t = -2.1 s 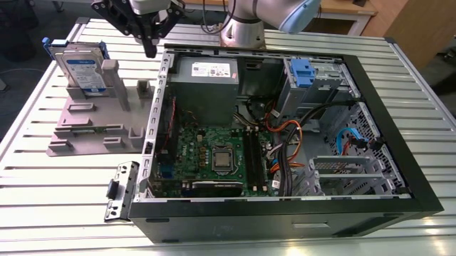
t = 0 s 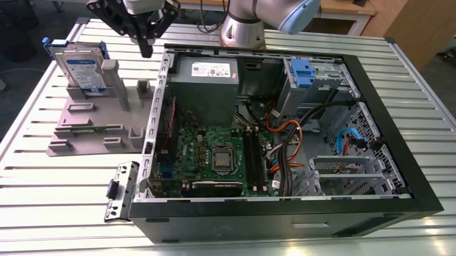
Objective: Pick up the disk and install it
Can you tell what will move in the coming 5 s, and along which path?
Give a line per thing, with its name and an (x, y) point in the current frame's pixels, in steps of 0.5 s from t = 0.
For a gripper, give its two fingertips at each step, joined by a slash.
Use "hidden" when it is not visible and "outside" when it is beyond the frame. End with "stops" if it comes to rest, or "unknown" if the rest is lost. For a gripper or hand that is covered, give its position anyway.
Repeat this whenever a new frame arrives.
black robot gripper: (144, 57)/(149, 57) (143, 57)/(148, 57) (142, 57)/(147, 57) (141, 57)/(146, 57) (140, 57)/(145, 57) (139, 57)/(144, 57) (138, 57)/(143, 57) (138, 57)/(142, 57) stops

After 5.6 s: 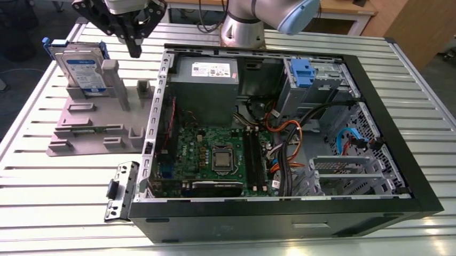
black robot gripper: (133, 57)/(138, 57) (132, 57)/(137, 57) (131, 57)/(136, 57) (130, 57)/(135, 57) (129, 57)/(134, 57) (128, 57)/(133, 57) (127, 57)/(132, 57) (126, 57)/(131, 57) stops

